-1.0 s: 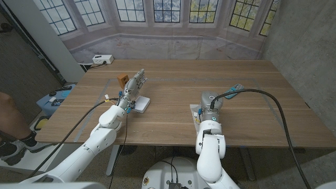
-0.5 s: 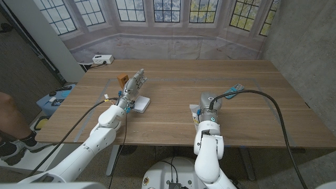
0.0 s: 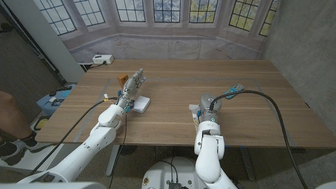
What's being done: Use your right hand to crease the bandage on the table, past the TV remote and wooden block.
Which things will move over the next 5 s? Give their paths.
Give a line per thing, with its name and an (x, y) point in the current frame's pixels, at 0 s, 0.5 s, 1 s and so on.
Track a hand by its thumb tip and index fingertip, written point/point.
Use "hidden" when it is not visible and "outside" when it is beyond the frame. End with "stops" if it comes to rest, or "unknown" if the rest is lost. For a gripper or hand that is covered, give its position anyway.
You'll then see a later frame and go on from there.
right robot hand: (201, 108)/(205, 103) (201, 109)/(206, 105) (200, 110)/(205, 106) (200, 110)/(204, 106) (196, 111)/(200, 106) (193, 112)/(196, 108) (191, 114)/(193, 109) (189, 115)/(190, 111) (186, 117)/(188, 113) (184, 119)/(187, 115) (183, 119)/(186, 117)

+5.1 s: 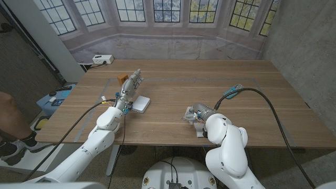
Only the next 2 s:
right robot hand: (183, 119)/(186, 117) (183, 117)/(186, 116) (183, 115)/(186, 115) (183, 112)/(187, 112) (183, 110)/(187, 110)

